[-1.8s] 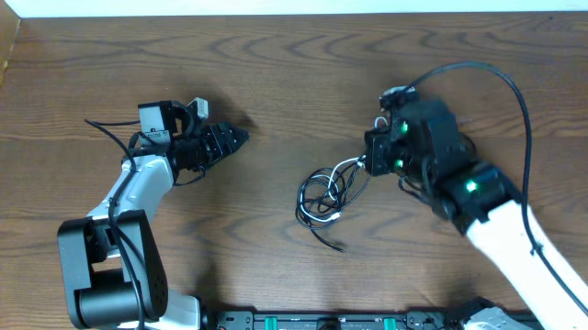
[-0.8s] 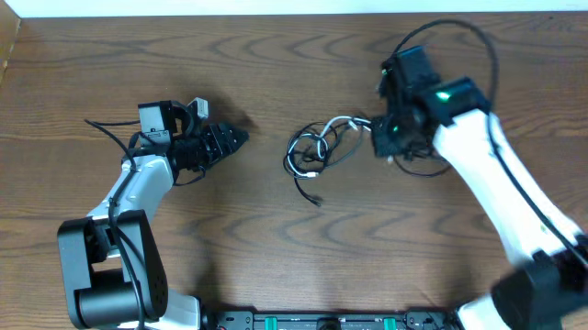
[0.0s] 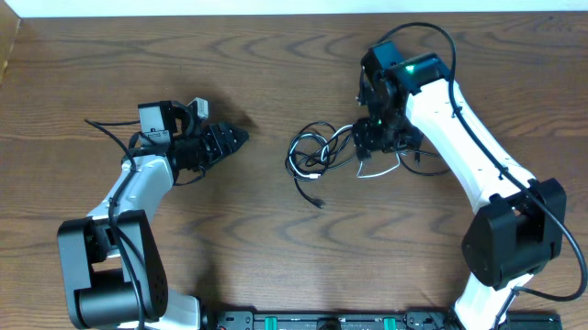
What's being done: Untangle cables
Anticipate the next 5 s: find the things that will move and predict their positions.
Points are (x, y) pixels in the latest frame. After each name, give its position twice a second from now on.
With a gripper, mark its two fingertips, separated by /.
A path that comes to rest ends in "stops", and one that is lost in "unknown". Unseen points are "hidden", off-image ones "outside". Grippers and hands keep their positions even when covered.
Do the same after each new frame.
white cable: (336, 154) (336, 154) (337, 155) (337, 155) (339, 157) (345, 166) (351, 175) (353, 176) (357, 177) (367, 176) (374, 175)
black cable: (358, 155) (358, 155) (363, 154) (369, 153) (377, 152) (381, 159) (386, 166) (387, 167) (389, 167) (395, 165) (400, 164)
robot's right gripper: (360, 154)/(389, 148) (363, 114)/(379, 112) (354, 167)/(371, 163) (348, 144)/(363, 142) (366, 152)/(373, 152) (380, 164)/(387, 164) (370, 155)/(370, 154) (368, 160)/(378, 159) (383, 167)/(383, 167) (399, 173)/(402, 173) (405, 167)/(414, 167)

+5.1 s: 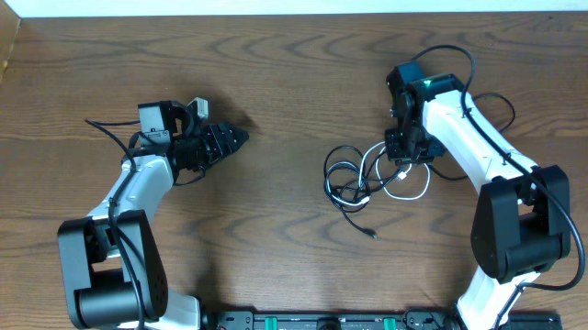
white cable: (376, 175) (375, 175) (374, 174) (374, 174) (378, 176) (379, 177) (379, 177) (379, 177) (381, 179) (387, 189) (393, 196)
robot's right gripper: (402, 163)/(412, 162) (400, 159)/(407, 158) (387, 158)/(395, 158) (379, 156)/(384, 156) (396, 165)/(401, 165) (409, 165)/(418, 165) (393, 162)/(402, 162) (397, 123)/(409, 122) (385, 143)/(400, 141) (388, 169)/(405, 165) (403, 179)/(426, 171)

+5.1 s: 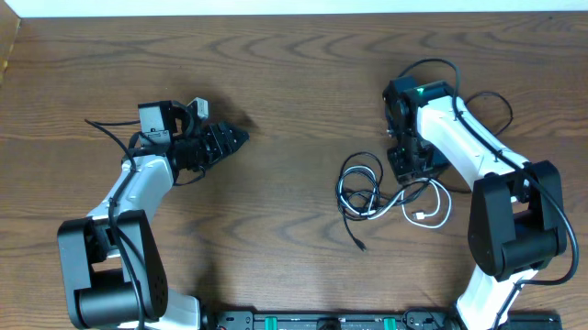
white cable: (394, 197) (395, 204) (395, 214) (385, 192) (355, 148) (329, 109) (340, 126) (338, 129) (337, 129) (336, 127) (340, 123)
black cable: (408, 171) (408, 175) (412, 184) (413, 181) (397, 155) (371, 133) (359, 128) stops
robot's right gripper: (406, 183)/(429, 175) (410, 192)/(431, 186) (416, 208)/(425, 205) (418, 166)/(418, 166) (384, 111)/(384, 111) (367, 73)/(367, 73) (399, 124)/(399, 123) (389, 120)/(421, 117) (336, 94)/(359, 88) (318, 116)/(320, 115) (325, 88)/(325, 88)

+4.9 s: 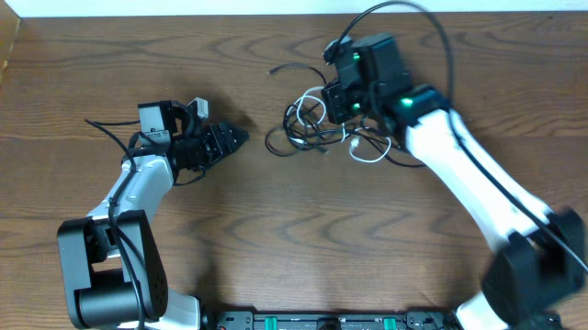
white cable: (335, 124) (359, 119) (382, 115) (406, 115) (431, 122) (457, 130) (476, 143) (510, 148) (524, 153) (524, 156) (504, 177)
black cable: (356, 128) (356, 133) (356, 137) (360, 144) (369, 157) (378, 169) (382, 174) (384, 174) (392, 175) (405, 176) (410, 177)
robot's right gripper: (324, 92)/(324, 92) (322, 90)/(322, 90) (395, 82)/(395, 82) (504, 83)/(504, 83) (563, 77)/(563, 77) (563, 46)/(563, 46) (561, 84)/(561, 84) outside outside outside (554, 136)/(554, 136)

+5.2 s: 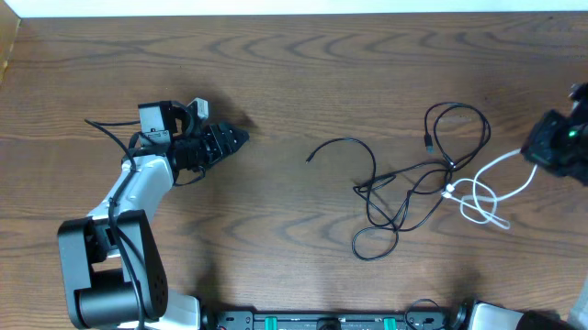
white cable: (490, 191) (501, 198) (512, 206) (521, 212) (521, 211) (521, 209) (531, 200) (553, 176) (553, 171) stops
robot's right gripper: (529, 156)/(529, 156) (525, 181)/(525, 181) (558, 172)/(565, 179) (523, 184)/(554, 218) (500, 211)/(513, 234) (520, 209)/(522, 213) (544, 186)/(544, 186) outside (544, 124)/(555, 138) (465, 133)/(501, 161) (464, 133)/(501, 161)

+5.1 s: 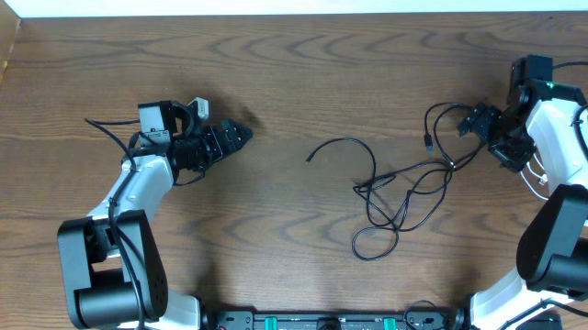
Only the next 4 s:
black cable: (410, 177) (410, 177) (410, 177) (410, 177) (409, 177) (409, 178) (403, 177) (351, 161) (305, 159)
robot's left gripper: (224, 146)/(250, 132) (236, 148)/(265, 131) (290, 149)/(330, 148) (305, 188)/(347, 179) (350, 201)/(394, 190) (365, 215)/(409, 210) (358, 203)/(360, 203) (285, 148)/(287, 147) (234, 128)/(235, 126)

